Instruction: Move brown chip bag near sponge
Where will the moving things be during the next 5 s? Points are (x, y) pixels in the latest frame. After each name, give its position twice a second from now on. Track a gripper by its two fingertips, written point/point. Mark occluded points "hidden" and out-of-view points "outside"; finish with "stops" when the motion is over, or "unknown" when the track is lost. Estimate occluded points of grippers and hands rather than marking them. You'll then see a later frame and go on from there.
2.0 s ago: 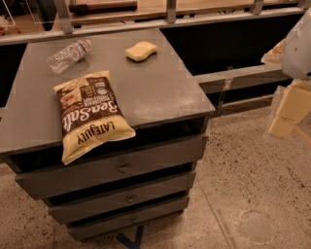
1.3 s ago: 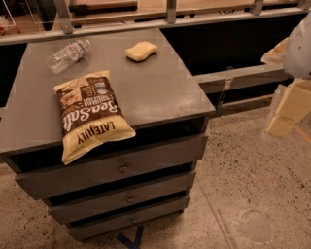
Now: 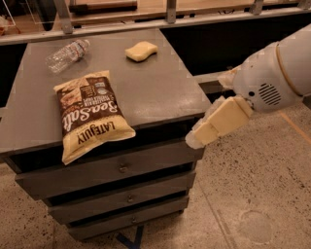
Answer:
brown chip bag: (91, 116) (91, 116) (91, 116) (91, 116) (91, 116) (91, 116) (91, 116) (84, 114) (86, 110) (105, 110) (123, 110)
robot gripper: (190, 143)/(219, 79) (165, 145)/(201, 84) (139, 147)/(179, 88) (116, 150)/(159, 95) (99, 153)/(143, 100) (91, 154)/(131, 103) (85, 154)/(120, 107) (86, 135)/(104, 112) (94, 122)/(100, 114) (116, 121)/(121, 115) (138, 121)/(141, 115)

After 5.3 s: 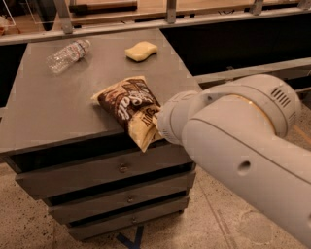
brown chip bag: (136, 109) (140, 107) (145, 104) (147, 103) (151, 98) (158, 92) (172, 80) (183, 65) (181, 52) (175, 45) hidden
robot gripper: (152, 121)/(155, 116) (155, 118)/(158, 113) (159, 114)/(161, 109) (161, 112)/(163, 108) (167, 107)/(168, 102) (175, 98)/(175, 93) (191, 81)/(189, 77) (197, 57)/(193, 54) (192, 40)/(188, 39) (180, 26)/(175, 25) (163, 7)/(158, 6)

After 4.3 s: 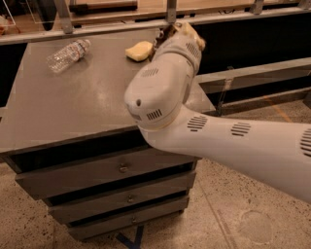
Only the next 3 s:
brown chip bag: (175, 45) hidden hidden (148, 54) stops
robot gripper: (185, 32)/(181, 31) (168, 13)/(164, 12) (158, 6)/(152, 5) (169, 7)/(138, 4) (174, 8)/(130, 4) (176, 8)/(127, 4) (176, 8)/(127, 4)

